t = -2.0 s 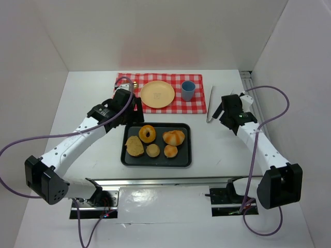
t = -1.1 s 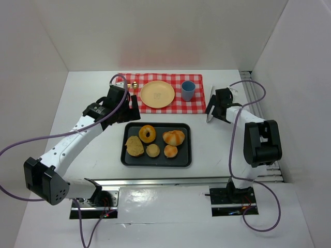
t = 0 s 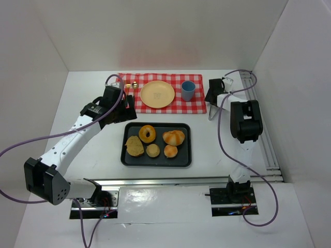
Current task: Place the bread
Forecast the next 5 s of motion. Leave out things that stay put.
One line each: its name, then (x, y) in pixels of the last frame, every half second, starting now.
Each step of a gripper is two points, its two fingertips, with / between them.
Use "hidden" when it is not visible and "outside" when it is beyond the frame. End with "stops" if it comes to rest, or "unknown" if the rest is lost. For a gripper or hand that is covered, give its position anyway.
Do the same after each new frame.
metal tongs: (217, 102) (220, 97) (192, 118) (168, 148) (166, 151) (165, 152) (164, 132) (166, 99) (164, 95) (168, 100) (181, 134)
small pale round bun: (153, 150) (153, 150) (153, 150) (153, 150) (153, 150) (153, 149) (154, 130) (161, 93) stops
robot's left gripper: (117, 119)/(135, 115) (117, 119)/(134, 115) (112, 117)/(129, 113) (109, 117)/(126, 112) (109, 118)/(125, 113) (107, 121)/(123, 115) (106, 120)/(122, 114) (106, 120)/(122, 115) stops
robot's right gripper: (212, 100)/(223, 105) (218, 98)/(221, 99) (186, 118)/(191, 118) (165, 152)/(172, 149) (164, 154)/(175, 149) (162, 156)/(171, 149) (162, 135)/(168, 131) (164, 100)/(171, 98) (159, 96)/(169, 93) (166, 100)/(177, 97) (180, 147)/(190, 143)

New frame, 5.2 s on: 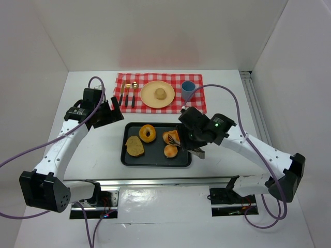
metal tongs: (186, 147) (185, 145) (183, 140) (176, 117) (162, 98) (162, 98) (160, 101) (162, 100) (169, 108) (171, 130) (164, 138)
striped oval bread roll: (174, 137) (172, 136) (168, 131) (159, 102) (153, 84) (154, 84) (152, 88) stops
robot's right gripper: (182, 148)/(193, 145) (183, 151)/(193, 149) (183, 143)/(185, 143) (176, 120)/(178, 119) (163, 99)/(164, 98) (163, 100)/(165, 99) (158, 103)/(164, 101) (156, 102)/(165, 98) (172, 95)/(182, 93) (167, 135)/(176, 131) (158, 139)/(167, 137)

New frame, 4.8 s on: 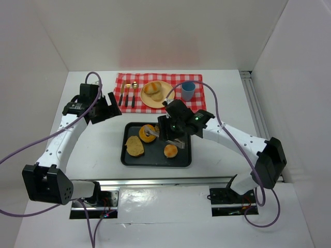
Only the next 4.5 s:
metal tongs: (164, 138) (162, 137) (163, 140) (170, 135) (180, 106) (178, 102) (176, 102) (176, 99) (199, 96) (221, 100)
golden bagel: (147, 133) (147, 133) (148, 133) (152, 129) (166, 93) (166, 90) (165, 93) (164, 95) stops
robot's right gripper: (160, 139)/(169, 136) (158, 138)/(168, 136) (159, 142)/(167, 141) (168, 136)/(172, 135) (177, 105)/(181, 105) (177, 101)/(181, 102) (172, 103)/(181, 104) (172, 103)/(181, 104) (187, 93)/(197, 95) (216, 100)/(225, 104)

